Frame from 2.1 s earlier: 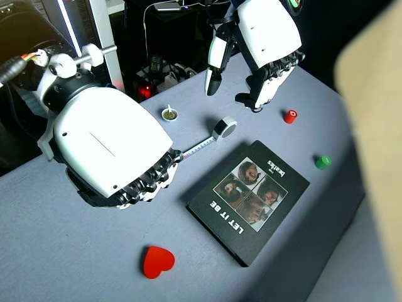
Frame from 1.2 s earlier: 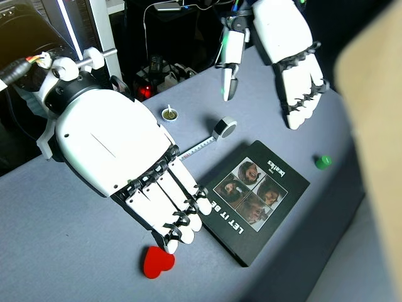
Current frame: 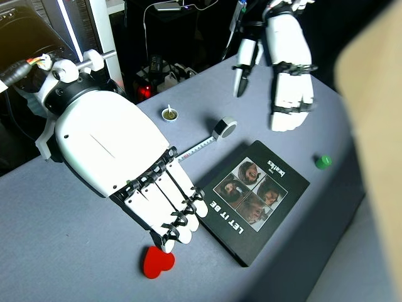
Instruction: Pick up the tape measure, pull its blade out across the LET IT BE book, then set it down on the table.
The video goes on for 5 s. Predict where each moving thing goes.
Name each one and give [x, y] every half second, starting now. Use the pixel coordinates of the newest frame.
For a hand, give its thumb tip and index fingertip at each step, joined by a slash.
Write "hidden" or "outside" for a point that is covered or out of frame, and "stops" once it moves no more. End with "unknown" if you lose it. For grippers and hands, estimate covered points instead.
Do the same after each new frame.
grey tape measure: [224, 128] [224, 128] [224, 128] [224, 128] [224, 128] [224, 128] [224, 128] [222, 126] [219, 123] [245, 120] [274, 118]
left robot hand: [166, 165]/[203, 214] [165, 164]/[200, 213] [165, 164]/[201, 213] [165, 164]/[200, 213] [165, 164]/[198, 213] [165, 164]/[197, 213] [165, 164]/[198, 212] [166, 163]/[198, 210] [167, 161]/[200, 207] [196, 157]/[228, 196] [228, 155]/[259, 185]
right robot hand: [238, 95]/[275, 129] [217, 96]/[249, 128] [212, 103]/[242, 133] [212, 107]/[241, 137] [213, 111]/[241, 140] [213, 115]/[240, 143] [213, 117]/[240, 144] [214, 117]/[234, 141] [213, 115]/[224, 133] [238, 114]/[250, 131] [265, 113]/[280, 132]

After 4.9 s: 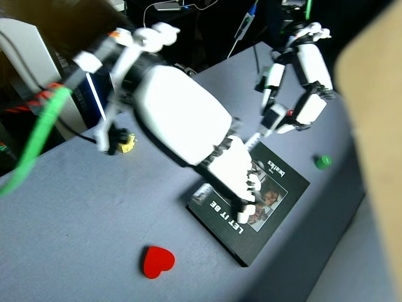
grey tape measure: [273, 118] [280, 120] [287, 120] stops
left robot hand: [225, 153]/[256, 185] [242, 161]/[271, 187] [246, 165]/[267, 186] [243, 170]/[263, 190] [242, 173]/[261, 194] [239, 173]/[256, 192] [236, 173]/[250, 189] [234, 174]/[235, 180] [234, 174]/[236, 181] [234, 174]/[242, 184] [235, 173]/[248, 188]
right robot hand: [264, 113]/[279, 131] [270, 116]/[285, 134] [276, 115]/[293, 133] stops

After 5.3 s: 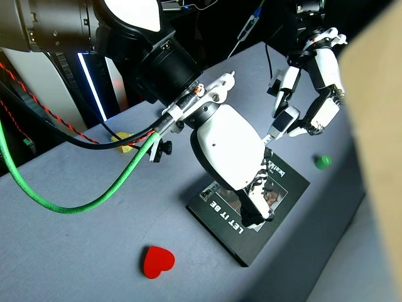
left robot hand: [236, 173]/[252, 190] [236, 173]/[250, 189] [234, 174]/[238, 182] [231, 177]/[233, 182] [220, 187]/[221, 192] [206, 198]/[207, 204] [195, 209]/[196, 216] [187, 222]/[188, 228] [180, 236]/[182, 242] [175, 249]/[177, 255] [179, 241]/[184, 249]

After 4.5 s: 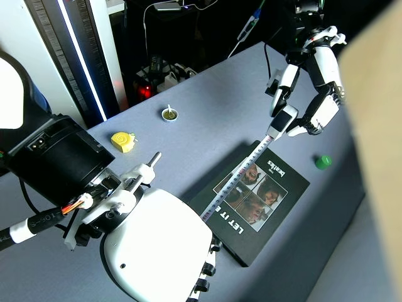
grey tape measure: [283, 121] [283, 121] [283, 122] [284, 119] [285, 116] [286, 121] [288, 126] stops
left robot hand: [175, 249]/[177, 255] [179, 241]/[184, 249] [193, 211]/[240, 284] [199, 192]/[242, 257] [205, 172]/[244, 230] [206, 171]/[245, 228] [206, 169]/[246, 226] stops
right robot hand: [273, 116]/[289, 135] [273, 116]/[290, 135] [274, 116]/[290, 135] [275, 113]/[290, 131] [277, 110]/[290, 128] [278, 115]/[291, 132] [279, 120]/[293, 136] stops

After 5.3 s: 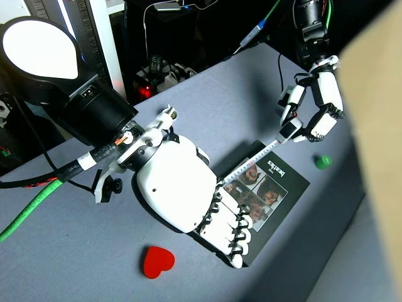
grey tape measure: [290, 130] [290, 130] [289, 130] [288, 129] [278, 122] [259, 114] [257, 122] [254, 129] stops
left robot hand: [207, 169]/[248, 225] [207, 168]/[249, 225] [207, 168]/[248, 225] [207, 169]/[248, 224] [206, 168]/[247, 223] [205, 167]/[247, 221] [205, 167]/[247, 221] [205, 167]/[247, 221] [204, 165]/[242, 213] [203, 163]/[236, 202] [196, 167]/[217, 193]
right robot hand: [282, 125]/[295, 140] [282, 125]/[294, 140] [281, 125]/[294, 140] [279, 124]/[292, 139] [270, 115]/[282, 132] [252, 106]/[265, 124] [250, 106]/[271, 130] [247, 105]/[278, 136] [259, 109]/[296, 142] [275, 114]/[318, 148] [280, 123]/[320, 148]

